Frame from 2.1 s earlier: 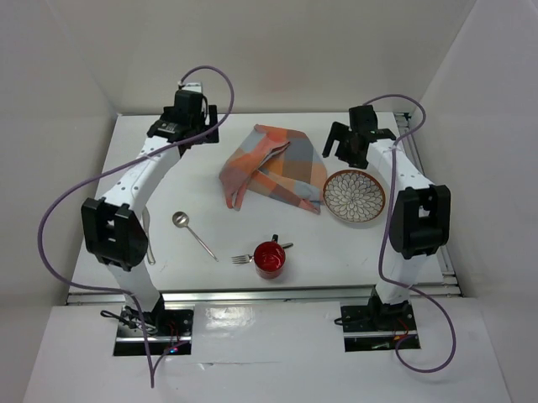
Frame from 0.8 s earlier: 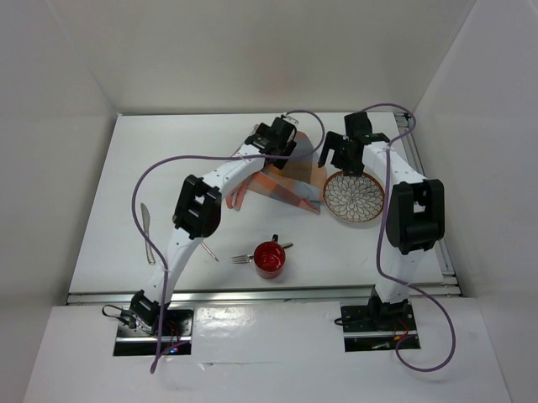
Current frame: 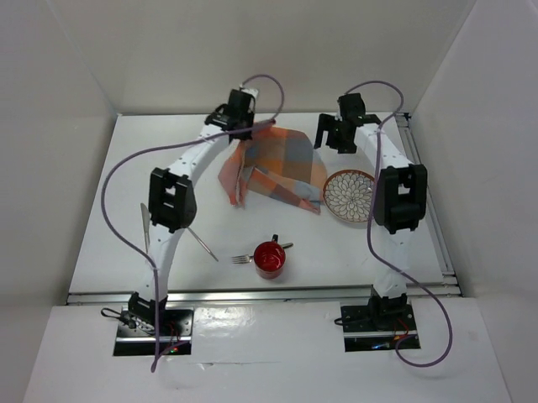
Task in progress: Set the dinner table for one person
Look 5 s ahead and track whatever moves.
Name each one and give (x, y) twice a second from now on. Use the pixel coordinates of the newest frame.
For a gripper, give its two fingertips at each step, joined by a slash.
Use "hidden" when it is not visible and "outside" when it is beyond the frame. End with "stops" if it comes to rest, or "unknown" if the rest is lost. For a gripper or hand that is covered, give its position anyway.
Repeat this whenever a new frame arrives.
checked cloth placemat: (273, 166) (270, 156) (265, 155) (249, 146) (244, 162) (245, 166) (247, 173) (250, 179) (250, 183) stops
robot's left gripper: (245, 134)/(245, 134) (228, 112)/(228, 112) (221, 113)/(221, 113) (185, 109)/(185, 109) (180, 156)/(197, 145) (190, 162)/(190, 162) (190, 187)/(190, 187) (191, 207)/(191, 207) (190, 214)/(190, 214) (183, 206)/(184, 206) (174, 203)/(184, 199)
robot's right gripper: (315, 148)/(338, 152) (300, 157)/(319, 158) (303, 156)/(303, 156) (302, 121)/(302, 121) (294, 153)/(315, 154) (279, 172)/(280, 172) (284, 193)/(284, 193) (292, 206)/(292, 206) (295, 211)/(295, 211) (293, 212)/(294, 212) (286, 196)/(300, 196)

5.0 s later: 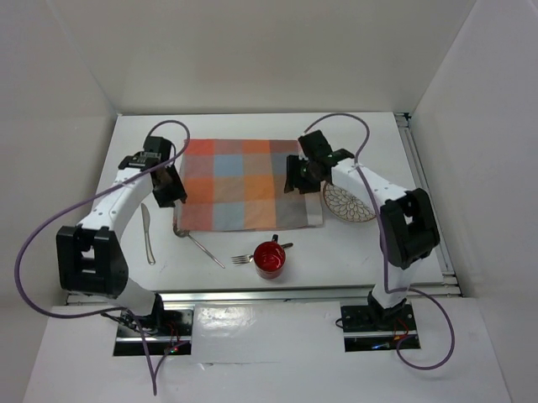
patterned plate with brown rim: (354, 196) (354, 196) (354, 196) (352, 194) (339, 180) (284, 158) (254, 166) (247, 175) (248, 182) stops
robot's left gripper: (174, 205)/(184, 201) (175, 216)/(194, 208) (179, 210)/(201, 202) (175, 198)/(198, 191) (177, 178)/(200, 172) (166, 179)/(193, 171) (144, 185)/(172, 174) (142, 195)/(169, 184) (134, 208)/(159, 194) (134, 253)/(152, 238) (146, 247)/(155, 240)
robot's right gripper: (285, 191)/(300, 192) (351, 192)/(368, 209) (353, 212)/(366, 234) (354, 214)/(359, 224) (362, 210)/(363, 212) (307, 169)/(308, 170) (269, 176)/(270, 177) (269, 186)/(270, 187) (259, 180)/(277, 191) (281, 164)/(301, 172) (298, 174)/(318, 183)

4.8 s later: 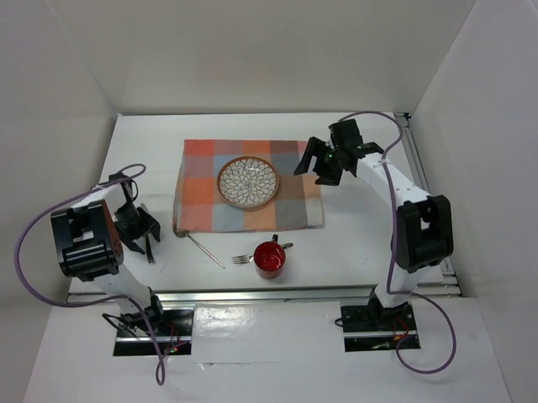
silver table knife: (148, 233) (144, 231) (143, 222) (154, 206) (197, 199) (262, 188) (292, 187) (291, 195) stops
robot's left gripper: (142, 253)/(157, 240) (148, 246)/(152, 242) (146, 230)/(149, 226) (155, 215)/(159, 213) (199, 209)/(204, 208) (262, 199)/(267, 198) (289, 199)/(293, 198) (287, 207)/(292, 206) (286, 205)/(298, 203) (242, 156)/(255, 153) (178, 184)/(191, 178)
robot's right gripper: (295, 173)/(315, 182) (299, 175)/(319, 183) (300, 173)/(320, 181) (300, 173)/(321, 182) (303, 174)/(323, 182) (326, 170)/(347, 181) (340, 178)/(361, 190) (342, 179)/(363, 191) (341, 178)/(363, 191) (305, 190)/(326, 197) (273, 248)/(296, 245)

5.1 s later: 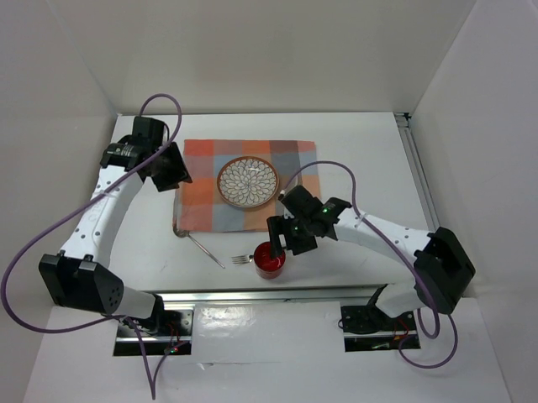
red mug: (270, 259) (269, 258) (265, 256) (271, 246) (293, 163) (305, 145) (302, 146) stops
robot's left gripper: (178, 186)/(190, 180) (178, 190)/(191, 184) (179, 188)/(192, 182) (180, 188)/(192, 182) (179, 203)/(204, 193) (180, 243)/(206, 232) (181, 245)/(206, 233) (182, 251)/(206, 236) (188, 255)/(206, 243) (194, 250)/(204, 241) (182, 255)/(184, 254)
robot's right gripper: (271, 256)/(293, 252) (276, 252)/(283, 252) (275, 252)/(287, 251) (284, 246)/(285, 246) (303, 148)/(305, 148) (317, 148)/(318, 148) (311, 149)/(315, 149) (295, 136)/(318, 142) (308, 120)/(334, 127) (309, 145)/(334, 151) (313, 144)/(339, 150)

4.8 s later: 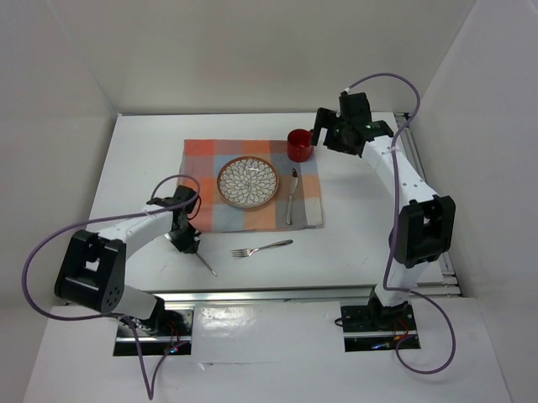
silver spoon: (194, 251) (198, 219) (254, 203) (301, 197) stops
robot's left gripper: (192, 251)/(194, 249) (186, 223)/(187, 222) (276, 191)/(278, 191) (301, 200)/(302, 200) (297, 202)/(306, 201) (291, 192)/(306, 191) (206, 177)/(224, 172) (169, 176)/(186, 169) (153, 175)/(171, 167) stops
robot's right gripper: (311, 142)/(337, 148) (315, 145)/(340, 152) (341, 181)/(366, 192) (350, 183)/(374, 197) (350, 184)/(374, 198) (347, 187)/(371, 200) (273, 237)/(296, 228) (258, 245)/(269, 233) (252, 252)/(261, 237) (254, 257)/(262, 241) (255, 253)/(257, 249)

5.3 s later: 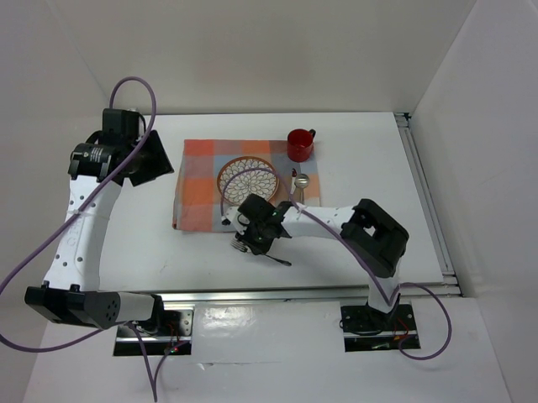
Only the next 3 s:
silver fork: (261, 253) (237, 218) (209, 185) (199, 181) (200, 186) stops
robot's left gripper: (154, 176)/(172, 169) (151, 168)/(169, 160) (143, 164)/(160, 154) stops
robot's right gripper: (255, 253)/(255, 251) (224, 210)/(225, 209) (205, 178)/(206, 178) (195, 175)/(197, 176) (189, 174)/(200, 176) (221, 145)/(248, 148) (327, 185)/(355, 194)

